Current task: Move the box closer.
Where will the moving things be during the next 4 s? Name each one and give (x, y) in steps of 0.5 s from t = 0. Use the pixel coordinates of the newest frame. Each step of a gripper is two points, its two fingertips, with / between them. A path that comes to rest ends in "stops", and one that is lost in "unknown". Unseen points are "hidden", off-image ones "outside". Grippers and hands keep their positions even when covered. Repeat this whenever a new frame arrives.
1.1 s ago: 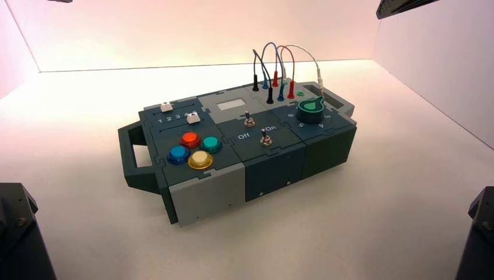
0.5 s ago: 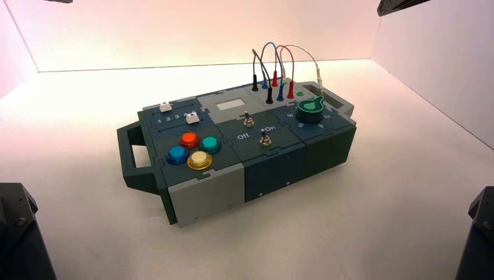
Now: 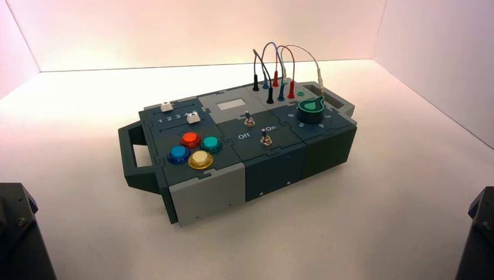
control box with buttons and wires: (239, 145) (239, 145) (240, 145) (241, 145) (242, 146) (247, 151) (253, 163) (261, 176) (264, 183)
robot's left gripper: outside (136, 27)/(136, 27) (166, 56)/(166, 56) (187, 98)/(187, 98) (188, 101)/(188, 101) (192, 103)/(192, 103) (188, 115)/(188, 115) (189, 123)/(189, 123) (198, 108)/(198, 108)
robot's right gripper: outside (263, 32)/(263, 32) (255, 60)/(255, 60) (261, 78)/(261, 78) (268, 88)/(268, 88) (275, 85)/(275, 85) (282, 104)/(282, 104) (293, 115)/(293, 115) (291, 104)/(291, 104)

